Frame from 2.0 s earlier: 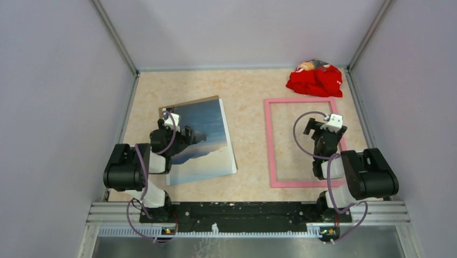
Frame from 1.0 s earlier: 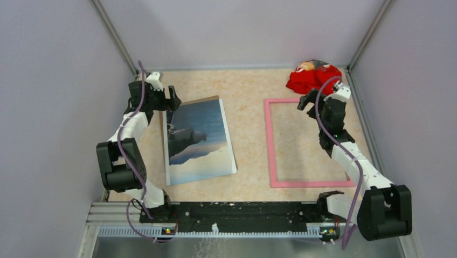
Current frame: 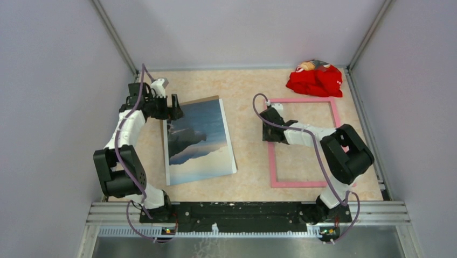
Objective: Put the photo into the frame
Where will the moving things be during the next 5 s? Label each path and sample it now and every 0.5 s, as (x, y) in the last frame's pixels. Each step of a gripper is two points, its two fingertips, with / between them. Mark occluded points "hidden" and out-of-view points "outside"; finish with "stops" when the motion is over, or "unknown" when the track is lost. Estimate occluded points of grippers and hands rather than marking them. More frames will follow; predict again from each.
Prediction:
pink wooden picture frame: (306, 141) (291, 138) (258, 130) (245, 123) (254, 121) (266, 120) (273, 122) (271, 125) (269, 128) (266, 134) (264, 138)
seascape photo: (198, 140) (198, 140) (198, 140) (198, 140) (198, 140) (198, 140) (197, 140) (196, 140) (195, 140) (191, 138) (188, 138)
brown backing board: (196, 138) (196, 138) (196, 138) (196, 138) (196, 138) (196, 138) (195, 137) (195, 137) (194, 137) (189, 136) (186, 135)
clear plastic sheet: (198, 140) (198, 140) (198, 140) (198, 140) (198, 140) (198, 140) (197, 140) (196, 139) (195, 139) (191, 138) (188, 137)
robot's left gripper: (169, 113)/(184, 115) (179, 114)/(195, 118) (186, 112)/(201, 118) (191, 109)/(206, 116) (205, 104)/(220, 113) (209, 104)/(224, 113) (209, 104)/(224, 113) (208, 104)/(223, 113) (205, 104)/(221, 113) (203, 103)/(219, 114) (201, 104)/(217, 114)
robot's right gripper: (267, 136)/(273, 136) (256, 128)/(258, 128) (232, 105)/(233, 106) (226, 93)/(227, 94) (245, 91)/(245, 94) (268, 86)/(271, 97) (279, 92)/(288, 100) (294, 109)/(298, 110) (293, 122)/(296, 123) (293, 133)/(296, 134) (296, 148)/(301, 149)

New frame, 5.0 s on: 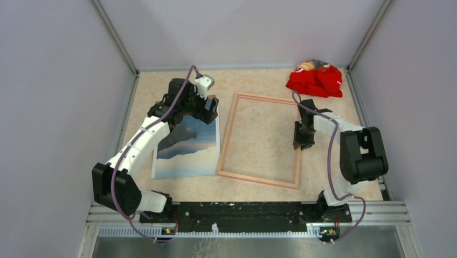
pink wooden picture frame: (264, 138) (264, 138) (264, 138) (266, 139) (270, 140) (273, 141) stops
robot's left gripper: (201, 104)/(217, 114) (200, 105)/(216, 115) (174, 104)/(191, 108) (163, 106)/(181, 109) (163, 111)/(181, 114) (156, 107)/(174, 111) (134, 114)/(153, 114) (138, 128)/(155, 129) (142, 126)/(157, 128) stops
robot's right gripper: (296, 148)/(301, 149) (291, 136)/(306, 138) (225, 128)/(240, 128) (226, 136)/(234, 136) (235, 142)/(242, 141) (229, 110)/(250, 110) (207, 129)/(225, 129) (210, 131)/(227, 134) (207, 127)/(223, 132) (209, 123)/(222, 132) (208, 114)/(220, 122)

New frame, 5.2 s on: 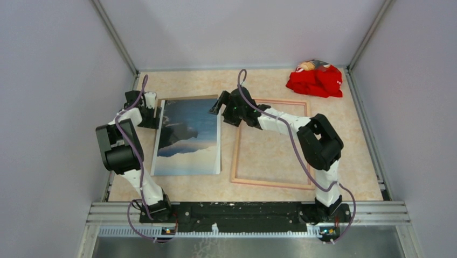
clear plastic sheet: (188, 136) (188, 136) (188, 136) (188, 136) (188, 136) (188, 135) (187, 134) (187, 134) (194, 133) (217, 127) (271, 130)
robot's left gripper: (143, 125)/(158, 127) (142, 125)/(158, 127) (146, 117)/(161, 119) (147, 117)/(162, 119) (150, 115)/(164, 118) (151, 115)/(164, 117) (152, 115)/(165, 117) (152, 115)/(165, 118) (152, 115)/(165, 118) (153, 103)/(170, 108) (212, 112)/(226, 121)
robot's right gripper: (210, 112)/(224, 120) (216, 113)/(232, 119) (218, 110)/(233, 117) (214, 108)/(228, 116) (212, 106)/(224, 116) (209, 107)/(219, 117) (207, 106)/(220, 114) (205, 109)/(217, 114) (208, 116)/(208, 116) (229, 101)/(229, 101) (294, 113)/(294, 113)

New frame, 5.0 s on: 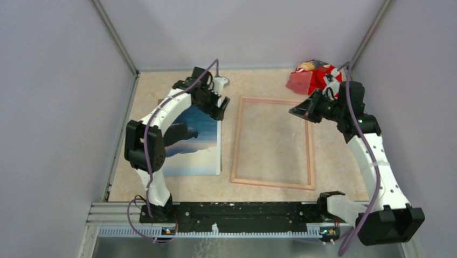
clear plastic sheet: (269, 129) (286, 139) (282, 141) (276, 138) (271, 134) (265, 128) (261, 124) (262, 139) (261, 146) (260, 151) (260, 152)
robot's left gripper: (208, 109)/(222, 118) (229, 127)/(241, 134) (230, 128)/(239, 133) (223, 123)/(233, 130) (204, 106)/(220, 115) (197, 110)/(212, 118) (197, 115)/(212, 122) (191, 122)/(206, 129) (200, 126)/(215, 136) (202, 133)/(215, 143) (202, 133)/(216, 143)
robot's right gripper: (290, 110)/(290, 110) (312, 123)/(312, 123) (307, 124)/(307, 124) (301, 120)/(301, 120) (288, 109)/(288, 109) (284, 102)/(284, 102) (277, 96)/(277, 96) (280, 127)/(280, 127) (281, 135)/(283, 139) (278, 145)/(285, 155) (281, 149)/(291, 162)

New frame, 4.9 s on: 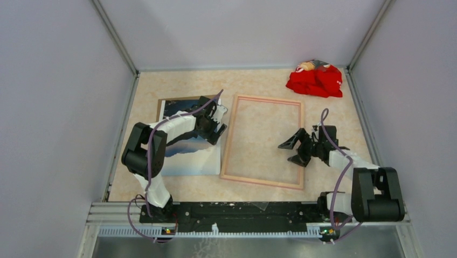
clear plastic sheet: (260, 152) (260, 152) (260, 152) (260, 150) (260, 147) (261, 143) (263, 141) (264, 141) (265, 141) stops
robot's right gripper: (280, 147)/(288, 158) (278, 155)/(290, 167) (273, 155)/(281, 165) (275, 146)/(282, 154) (274, 148)/(276, 151) (276, 122)/(276, 122) (279, 131)/(279, 131) (281, 132)/(281, 132) (284, 131)/(284, 131) (285, 130)/(285, 130) (287, 128)/(287, 128)

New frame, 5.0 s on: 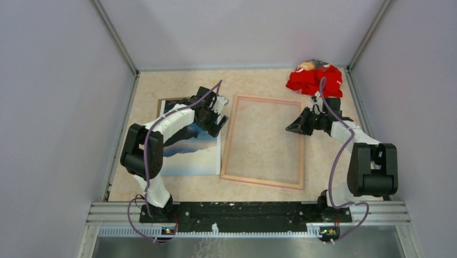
clear plastic sheet: (267, 138) (267, 138) (267, 138) (268, 136) (266, 137) (265, 136) (263, 135) (261, 133) (260, 132) (259, 131) (256, 130)
robot's left gripper: (203, 125)/(217, 135) (202, 125)/(217, 135) (202, 125)/(217, 135) (203, 126)/(218, 136) (206, 127)/(220, 137) (216, 137)/(225, 144) (222, 141)/(225, 144) (223, 144)/(224, 144) stops
robot's right gripper: (287, 129)/(287, 129) (287, 128)/(287, 128) (287, 128)/(287, 128) (288, 126)/(288, 126) (286, 124)/(286, 124) (282, 123)/(282, 123) (278, 120)/(278, 120) (273, 115)/(273, 115) (272, 112)/(272, 112) (269, 110)/(269, 110) (263, 107)/(263, 107)

